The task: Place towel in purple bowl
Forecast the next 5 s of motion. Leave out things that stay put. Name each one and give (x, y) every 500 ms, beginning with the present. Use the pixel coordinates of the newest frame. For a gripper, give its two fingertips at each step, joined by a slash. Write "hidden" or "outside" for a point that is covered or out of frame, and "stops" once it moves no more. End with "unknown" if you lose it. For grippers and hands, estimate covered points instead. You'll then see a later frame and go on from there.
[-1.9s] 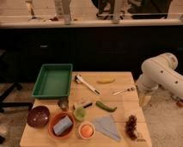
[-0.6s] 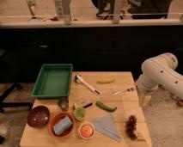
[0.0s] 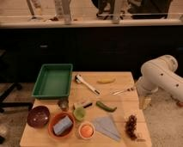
robot's right gripper: (140, 108)/(134, 87) (139, 114)/(132, 93) (136, 123)/(131, 101) (130, 129)/(126, 107) (130, 129)/(126, 107) (127, 131)/(124, 109) (125, 136)/(122, 114) (122, 141)/(119, 118) (120, 143)/(115, 121) (119, 144)/(114, 122) (118, 145)/(114, 122)

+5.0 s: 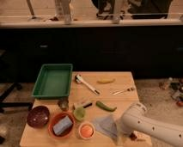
blue-gray towel: (107, 127) (106, 127) (106, 127) (106, 129) (104, 129) (100, 127) (97, 123) (94, 116) (95, 109) (90, 106) (83, 111)
small white cup: (86, 131) (86, 131) (86, 131) (86, 131) (86, 131) (84, 131) (83, 131) (82, 129) (84, 126) stops
orange ball: (87, 131) (87, 131) (87, 131) (87, 131) (86, 131) (85, 132) (83, 131) (83, 129) (85, 126) stops
robot's right gripper: (118, 145)/(114, 122) (117, 142)/(114, 126) (116, 135)/(115, 132) (115, 135)/(115, 133) (114, 134)/(114, 132) (113, 131)/(113, 129) (106, 128)/(105, 127) (101, 120)/(101, 119) (104, 111)/(103, 110) (100, 107)/(100, 105) (93, 111)/(92, 110)

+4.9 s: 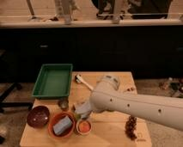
blue-gray towel: (83, 110) (79, 114) (79, 114) (74, 118) (62, 122) (51, 123) (49, 122) (47, 121) (40, 119) (33, 115) (34, 115)
robot's right gripper: (95, 110)/(94, 109) (88, 113)/(87, 112) (88, 113)/(88, 112) (86, 115)/(85, 114) (71, 119)/(70, 117) (60, 116)/(59, 115) (57, 115)/(56, 114) (57, 115)/(57, 114) (46, 113)/(45, 112) (41, 110)/(40, 109) (44, 110)/(44, 109)

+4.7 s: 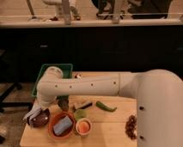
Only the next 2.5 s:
blue-gray towel: (33, 115) (36, 115) (36, 115) (36, 116) (37, 117) (39, 119)
robot's right gripper: (42, 109)/(41, 108) (45, 111)/(44, 110) (45, 112)/(45, 111) (47, 115)/(43, 108) (50, 120)/(40, 103) (51, 120)/(40, 102)

